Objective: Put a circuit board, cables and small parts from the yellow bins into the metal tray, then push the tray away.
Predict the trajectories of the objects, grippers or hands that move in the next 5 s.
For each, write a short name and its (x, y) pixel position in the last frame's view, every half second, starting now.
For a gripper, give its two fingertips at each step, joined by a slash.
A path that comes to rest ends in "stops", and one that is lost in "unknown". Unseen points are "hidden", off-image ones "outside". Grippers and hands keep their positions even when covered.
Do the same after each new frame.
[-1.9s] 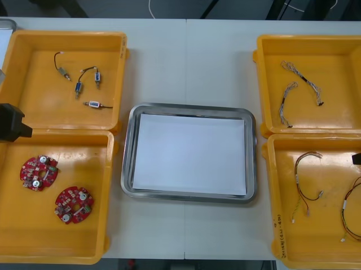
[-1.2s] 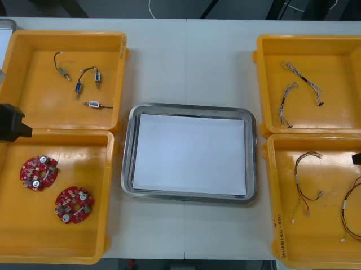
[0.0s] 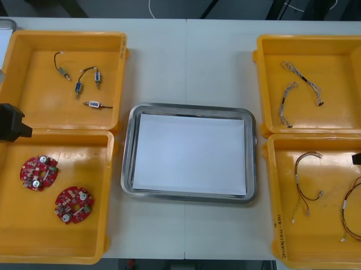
robot's left gripper: (29, 134)/(6, 136) (29, 134)/(6, 136) (29, 134)/(6, 136) (29, 134)/(6, 136) (29, 134)/(6, 136) (29, 139)/(6, 141) (29, 151)/(7, 153) (27, 164)/(5, 167) (33, 170)/(12, 171) (38, 175)/(18, 176) (44, 178)/(24, 179)
robot's right gripper: (354, 161)/outside (354, 161)/outside (354, 161)/outside (354, 161)/outside (354, 161)/outside (354, 160)/outside outside outside outside outside outside

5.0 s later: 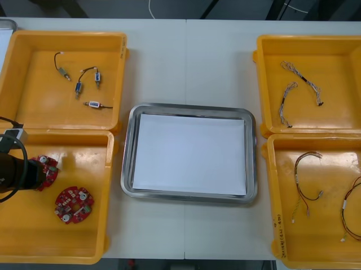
red round circuit board: (39, 173) (39, 173) (39, 173) (42, 172) (44, 171) (29, 166) (26, 157) (44, 141) (81, 133) (127, 147) (143, 157)
red, black and yellow cable: (354, 209) (354, 209) (354, 209) (354, 209) (354, 209) (354, 209) (353, 208) (353, 206) (359, 207) (360, 172) (360, 164)
robot's left gripper: (44, 178)/(24, 179) (50, 181)/(32, 182) (54, 184)/(35, 184) (53, 183)/(37, 183) (48, 183)/(42, 183) (31, 179)/(24, 180) (26, 173)/(19, 173) (39, 154)/(32, 153) (83, 149)/(77, 149) (128, 159)/(122, 158) (147, 171)/(141, 170)
robot's right gripper: outside (350, 201)/outside (337, 201)/(356, 208) (334, 204)/(353, 211) (331, 203)/(349, 209) (330, 203)/(348, 209) (334, 205)/(343, 208) (340, 201)/(341, 201) (359, 208)/(359, 208) (360, 178)/outside outside

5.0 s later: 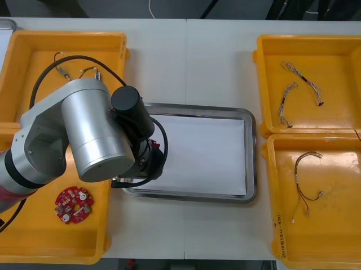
red round circuit board: (143, 157) (151, 164) (153, 167) stops
red, black and yellow cable: (360, 164) (358, 157) (354, 147) (351, 146) (350, 145) (338, 141) (306, 138) (273, 138) (234, 147) (224, 153) (221, 157)
robot's left gripper: (147, 171)/(141, 170) (159, 176)/(153, 176) (158, 177)/(152, 177) (165, 179)/(146, 179) (162, 173)/(142, 173) (136, 145)/(115, 148) (97, 112)/(76, 119) (65, 97)/(45, 105) (55, 92)/(36, 100) (59, 73)/(42, 83) (62, 63)/(48, 74)
robot's right gripper: outside outside (357, 153)/(357, 153) (354, 153)/(354, 152) (353, 151)/(354, 151) (340, 147)/(340, 147) (310, 141)/(311, 141) (272, 140)/(273, 140) (230, 143)/(230, 143) (230, 149)/(230, 148) (226, 161)/(226, 160)

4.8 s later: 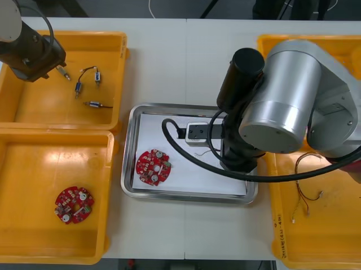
red, black and yellow cable: (223, 156) (217, 159) (214, 160) stops
small brass solenoid with wire: (62, 69) (62, 69) (62, 69) (62, 69) (62, 69) hidden (64, 71) (70, 72) (80, 74) (120, 88) hidden
robot's left gripper: (63, 66)/(48, 76) (65, 60)/(51, 71) (71, 66)/(57, 75) (70, 70)/(56, 78) (70, 72)/(56, 79) (65, 74)/(61, 76) (68, 78)/(64, 80) (71, 77)/(66, 78) (86, 81)/(80, 82) (123, 93)/(117, 93) (144, 116)/(138, 116)
robot's right gripper: (228, 153)/(228, 152) (219, 164)/(219, 163) (219, 170)/(219, 169) (218, 180)/(218, 172) (217, 186)/(218, 168) (222, 162)/(225, 142) (235, 123)/(242, 103) (276, 96)/(288, 78) (312, 80)/(329, 66) (325, 86)/(342, 75) (328, 74)/(344, 65)

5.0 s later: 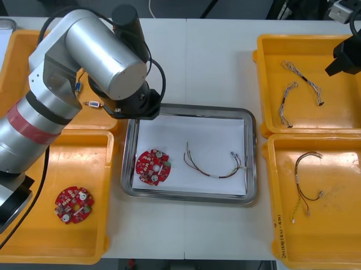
robot's left gripper: (144, 116)/(138, 116) (149, 121)/(144, 121) (153, 123)/(143, 123) (158, 124)/(140, 124) (146, 113)/(126, 115) (105, 87)/(85, 93) (84, 85)/(65, 87) (77, 88)/(59, 90) (73, 81)/(56, 82) (83, 85)/(66, 86) (86, 89)/(70, 90)
robot's right gripper: (328, 74)/(344, 65) (329, 73)/(345, 66) (335, 73)/(350, 64) (331, 67)/(346, 60) (333, 62)/(348, 54) (327, 66)/(341, 58) (316, 76)/(330, 68) (307, 77)/(321, 69) (305, 79)/(319, 71) (304, 86)/(318, 80) (302, 91)/(316, 85)

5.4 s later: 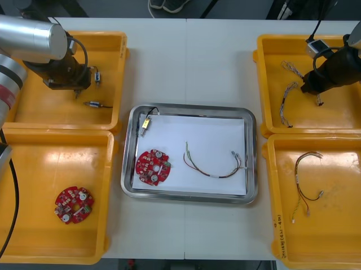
white and black twisted cable: (304, 82) (305, 82) (311, 78) (320, 65) (319, 51) (295, 47) (272, 51) (248, 84) (225, 118) (216, 127) (213, 134)
robot's left gripper: (83, 88)/(78, 88) (84, 87)/(79, 87) (82, 81)/(77, 81) (84, 86)/(78, 86) (83, 86)/(77, 86) (84, 85)/(78, 85) stops
robot's right gripper: (302, 91)/(315, 85) (309, 89)/(309, 89) (314, 85)/(314, 85) (326, 70)/(326, 70) (345, 37)/(345, 36) (325, 38)/(325, 38) (278, 47)/(278, 46) (249, 80)/(249, 80) (237, 116)/(237, 115) (228, 122)/(228, 122) (224, 128)/(224, 128)

